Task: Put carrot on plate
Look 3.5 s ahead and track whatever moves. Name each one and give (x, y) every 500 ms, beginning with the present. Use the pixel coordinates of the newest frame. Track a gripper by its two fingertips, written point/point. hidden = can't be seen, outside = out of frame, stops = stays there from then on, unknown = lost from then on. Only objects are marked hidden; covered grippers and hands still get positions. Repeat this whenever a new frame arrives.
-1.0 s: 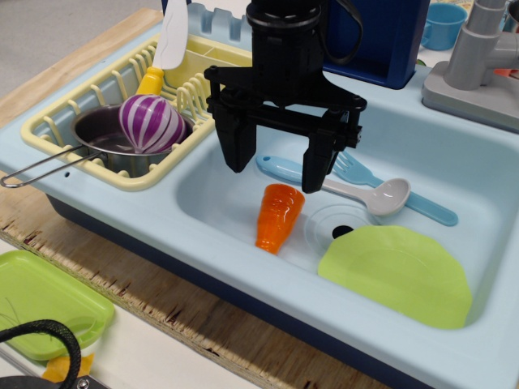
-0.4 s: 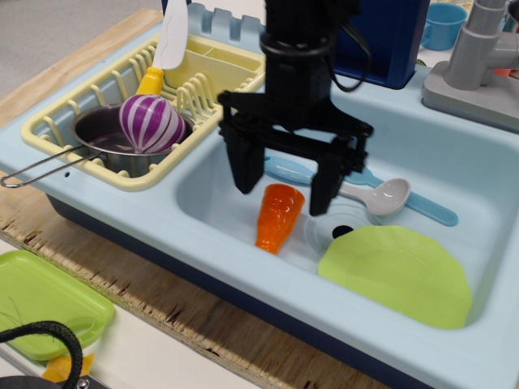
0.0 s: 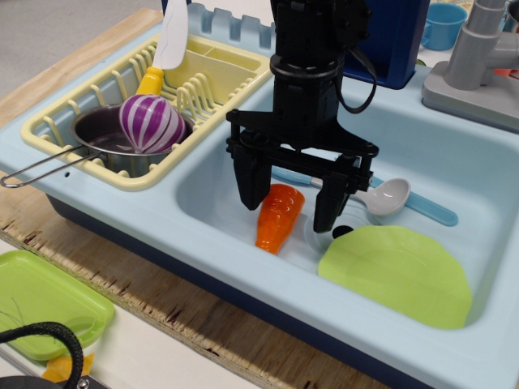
orange toy carrot: (278, 220) (277, 221) (277, 222) (284, 191) (301, 139) (378, 209) (392, 247) (358, 268)
black robot gripper: (253, 208)/(322, 231) (251, 222)/(308, 242) (249, 236)/(294, 252) (254, 206)/(302, 223) (268, 155)/(322, 173) (339, 223)/(397, 248) (355, 260)/(413, 286) (325, 289)/(375, 311)

